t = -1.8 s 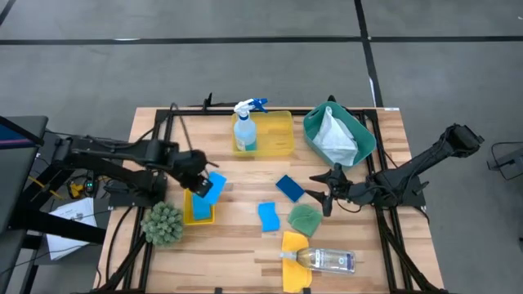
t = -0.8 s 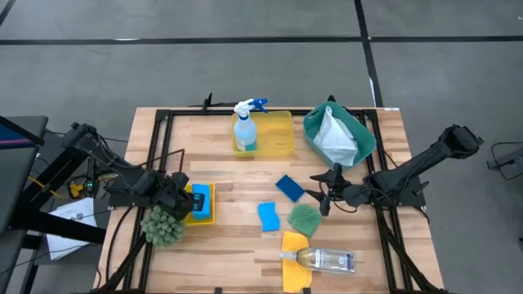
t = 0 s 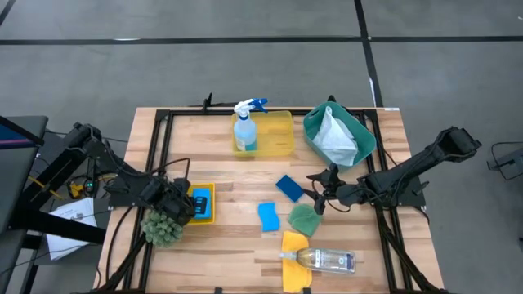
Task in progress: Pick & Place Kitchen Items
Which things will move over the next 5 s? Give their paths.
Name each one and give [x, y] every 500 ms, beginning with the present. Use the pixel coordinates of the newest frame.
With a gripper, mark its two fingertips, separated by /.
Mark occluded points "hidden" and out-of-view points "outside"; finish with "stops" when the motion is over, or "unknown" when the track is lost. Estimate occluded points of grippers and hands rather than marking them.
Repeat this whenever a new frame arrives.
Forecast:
robot's left gripper: [196, 208]/[196, 208] [195, 208]/[195, 208] [191, 207]/[196, 207] [196, 203]/[203, 205] [204, 196]/[209, 200] [219, 200]/[218, 210] [221, 187]/[221, 199] [235, 182]/[235, 194] [256, 192]/[255, 203] [269, 196]/[268, 206] [273, 203]/[270, 212]

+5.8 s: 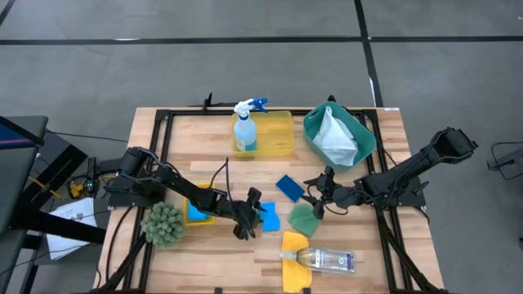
wavy light blue sponge: [269, 216] [270, 217] [273, 217] [272, 215] [270, 210] [269, 219] [268, 217] [269, 219] [270, 219] [269, 211] [271, 206]
robot's left gripper: [267, 212]/[263, 221] [266, 215]/[263, 221] [268, 217]/[265, 222] [266, 216]/[266, 216] [265, 212]/[265, 212] [264, 220]/[264, 220] [262, 219]/[262, 219] [266, 217]/[266, 217] [264, 218]/[264, 218] [263, 212]/[263, 212] [266, 207]/[266, 207]
robot's right gripper: [299, 195]/[303, 183] [299, 195]/[303, 183] [299, 196]/[302, 184] [299, 196]/[302, 184] [295, 203]/[296, 191] [295, 207]/[294, 193] [294, 209]/[293, 196] [283, 212]/[281, 203] [276, 217]/[274, 208] [280, 216]/[278, 207] [283, 214]/[281, 204]

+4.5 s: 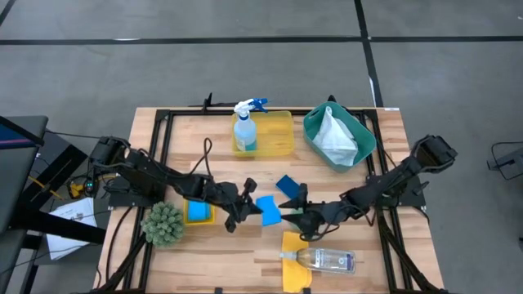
wavy light blue sponge: [269, 211] [271, 206] [274, 205] [275, 206] [275, 206] [278, 199] [276, 192] [271, 187] [267, 183] stops
robot's left gripper: [263, 212]/[263, 212] [266, 207]/[266, 207] [268, 203]/[268, 203] [269, 209]/[269, 209] [269, 209]/[269, 209] [265, 193]/[265, 197] [260, 182]/[262, 187] [259, 177]/[263, 178] [258, 184]/[263, 185] stops
robot's right gripper: [280, 216]/[278, 207] [283, 214]/[281, 204] [282, 215]/[281, 205] [282, 215]/[281, 206] [281, 211]/[281, 210] [284, 202]/[284, 202] [287, 193]/[287, 193] [280, 191]/[280, 191] [271, 189]/[270, 189] stops

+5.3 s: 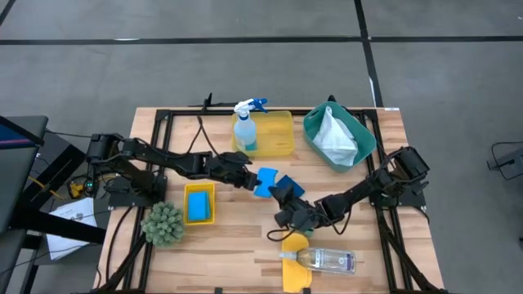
wavy light blue sponge: [265, 182] [256, 180] [242, 182] [224, 190] [205, 198] [196, 201] stops
robot's left gripper: [261, 183]/[261, 183] [254, 186]/[254, 186] [230, 178]/[230, 178] [210, 187]/[210, 187] [196, 197]/[196, 197] [188, 199]/[188, 199] stops
robot's right gripper: [269, 188]/[268, 187] [270, 188]/[270, 183] [279, 184]/[281, 175] stops

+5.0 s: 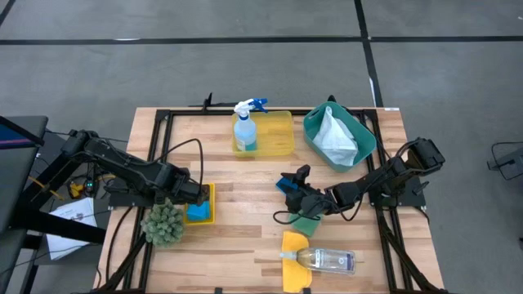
robot's left gripper: [189, 200]/[192, 200] [188, 200]/[194, 200] [190, 201]/[197, 201] [190, 201]/[199, 201] [193, 202]/[203, 202] [193, 200]/[203, 201] [197, 196]/[206, 195] [211, 190]/[218, 189] stops

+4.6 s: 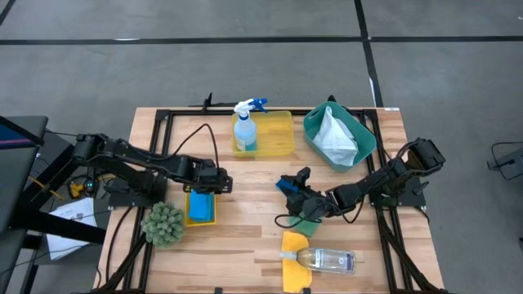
robot's left gripper: [214, 190]/[221, 190] [214, 191]/[221, 191] [214, 190]/[221, 190] [219, 178]/[224, 180] [225, 177]/[228, 185] [225, 188]/[227, 196] stops
robot's right gripper: [280, 186]/[281, 177] [280, 186]/[281, 177] [280, 186]/[281, 176] [286, 177]/[290, 166] [305, 166]/[311, 156] [306, 185]/[311, 174] [304, 210]/[307, 198] [300, 226]/[303, 215] [300, 244]/[302, 234] [295, 256]/[295, 245] [289, 265]/[289, 256]

